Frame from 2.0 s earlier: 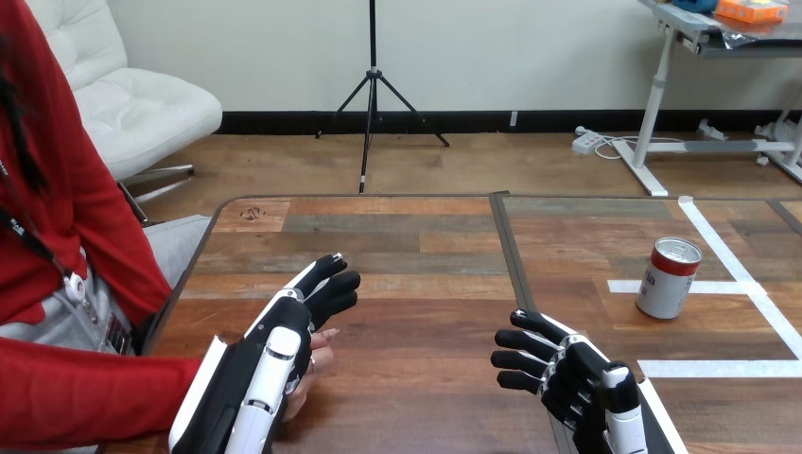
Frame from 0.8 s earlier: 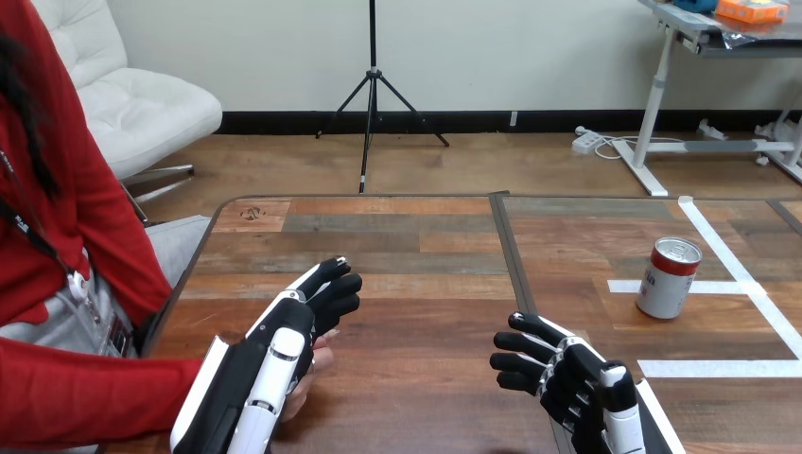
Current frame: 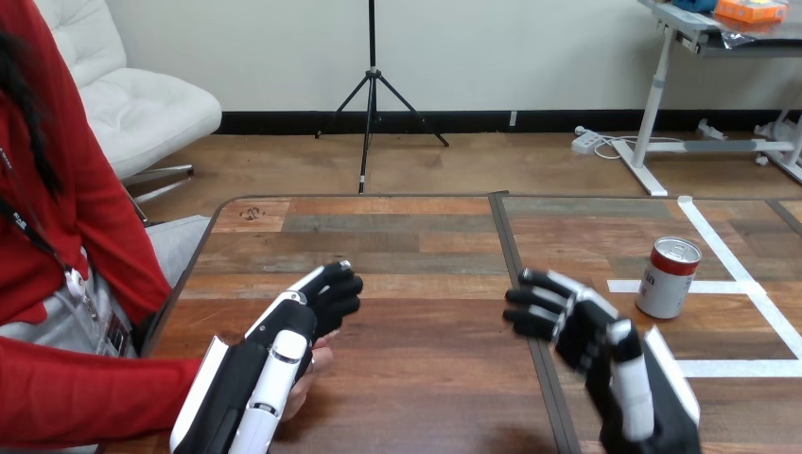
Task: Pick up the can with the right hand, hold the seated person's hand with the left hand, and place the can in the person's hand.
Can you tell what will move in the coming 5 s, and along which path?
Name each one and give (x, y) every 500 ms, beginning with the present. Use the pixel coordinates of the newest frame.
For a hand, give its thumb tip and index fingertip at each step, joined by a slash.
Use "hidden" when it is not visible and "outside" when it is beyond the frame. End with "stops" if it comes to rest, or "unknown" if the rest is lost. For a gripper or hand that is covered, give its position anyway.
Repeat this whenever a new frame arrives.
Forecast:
left robot hand: (297, 307)/(347, 266) (302, 305)/(352, 265) (308, 304)/(358, 264) (312, 302)/(362, 263) (311, 300)/(363, 262) (311, 299)/(363, 261) stops
right robot hand: (619, 326)/(521, 276) (612, 286)/(529, 239) (605, 245)/(537, 202) (603, 210)/(551, 171) (621, 192)/(585, 169) (639, 174)/(619, 166) (656, 166)/(648, 160) (668, 164)/(668, 157) (657, 182)/(676, 177) (652, 203)/(685, 197) (637, 237)/(695, 206)

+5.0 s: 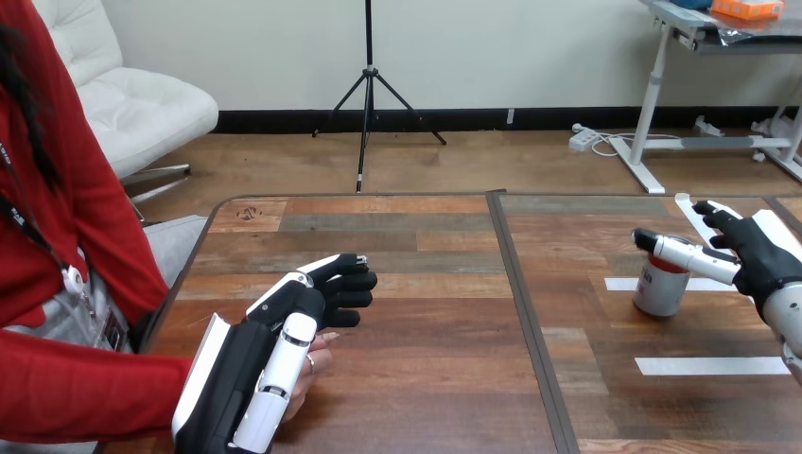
red and white can: (665, 276) (665, 276) (665, 276) (665, 276) (665, 276) (662, 277) (659, 282) (657, 286) (653, 291) (650, 293) (648, 299)
left robot hand: (309, 293)/(366, 260) (309, 293)/(366, 262) (309, 293)/(365, 263) (308, 292)/(365, 263) (308, 292)/(365, 263) (308, 292)/(365, 263) (306, 291)/(364, 262) (304, 289)/(364, 261) (301, 288)/(361, 261) (296, 286)/(357, 261) (291, 283)/(355, 260)
right robot hand: (637, 237)/(695, 206) (635, 252)/(702, 213) (632, 259)/(697, 218) (629, 266)/(692, 222) (623, 273)/(683, 227) (610, 281)/(667, 232) (608, 288)/(657, 237) (606, 294)/(646, 243) (604, 302)/(635, 248) (606, 310)/(632, 253) (605, 312)/(628, 256)

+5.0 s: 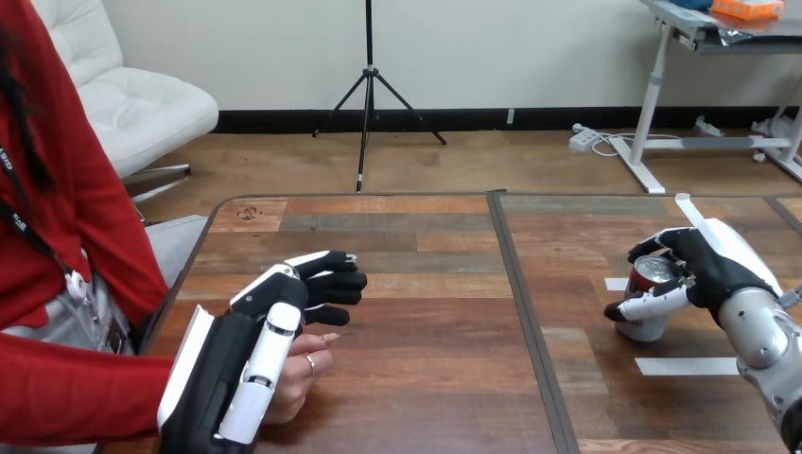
right robot hand: (605, 312)/(628, 256) (602, 314)/(625, 259) (601, 316)/(626, 261) (602, 316)/(628, 259) (606, 315)/(633, 256) (613, 318)/(640, 254) (616, 316)/(642, 253) (619, 307)/(645, 248) (633, 297)/(655, 242) (640, 285)/(667, 247) (639, 285)/(667, 250)

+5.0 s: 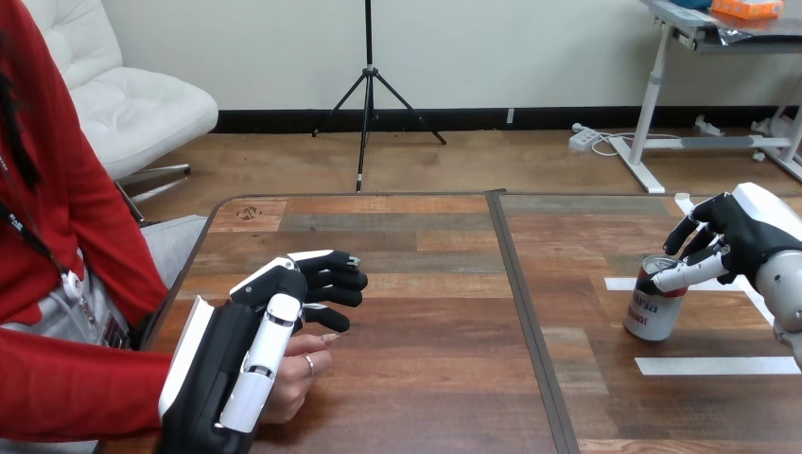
left robot hand: (293, 276)/(358, 261) (287, 275)/(353, 261) (282, 274)/(349, 261) (277, 273)/(345, 261) (278, 273)/(345, 263) (278, 273)/(346, 265) (279, 274)/(346, 266) (279, 275)/(347, 267) (278, 274)/(346, 265) stops
right robot hand: (639, 285)/(667, 250) (639, 287)/(665, 250) (638, 289)/(663, 250) (638, 291)/(662, 250) (637, 292)/(662, 250) (636, 293)/(663, 251) (635, 296)/(663, 253) (634, 299)/(663, 255) (636, 304)/(664, 255) (633, 306)/(659, 256) (624, 305)/(647, 259)

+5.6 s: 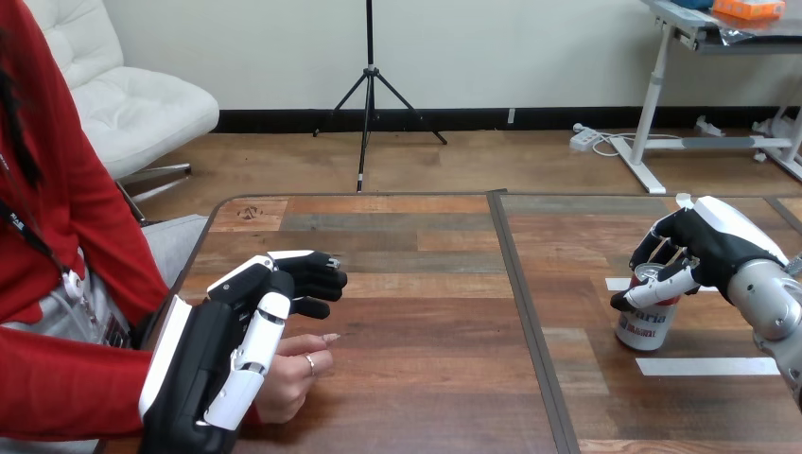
left robot hand: (282, 277)/(338, 263) (284, 279)/(339, 265) (280, 278)/(335, 267) (271, 276)/(326, 266) (270, 275)/(325, 266) (272, 265)/(325, 257) (276, 252)/(325, 247) (279, 242)/(325, 239) stops
right robot hand: (613, 302)/(632, 263) (612, 302)/(632, 263) (612, 302)/(632, 263) (612, 302)/(632, 263) (614, 301)/(633, 262) (617, 288)/(635, 248) (621, 271)/(637, 231) (623, 258)/(638, 216) (618, 256)/(632, 214) (614, 255)/(626, 211) (610, 265)/(624, 214)

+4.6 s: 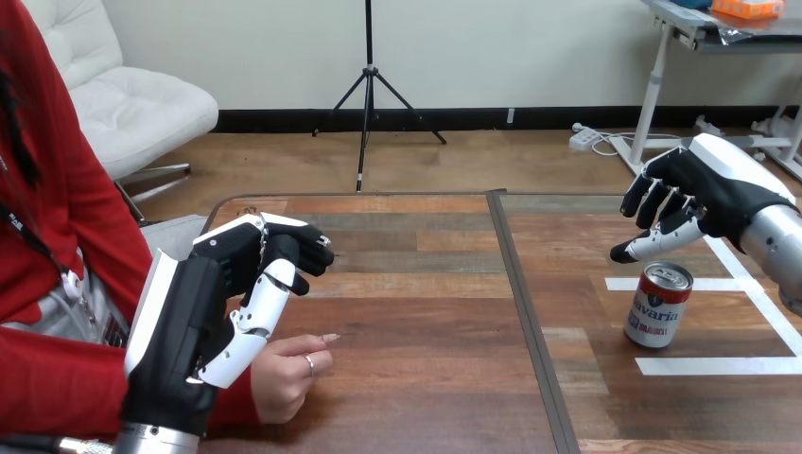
right robot hand: (613, 255)/(625, 211) (609, 268)/(624, 216) (605, 276)/(627, 219) (606, 280)/(634, 223) (611, 286)/(643, 232) (613, 293)/(645, 241) (617, 303)/(646, 249) (624, 313)/(650, 256) (629, 321)/(653, 259) (637, 324)/(657, 259) (643, 325)/(660, 258)

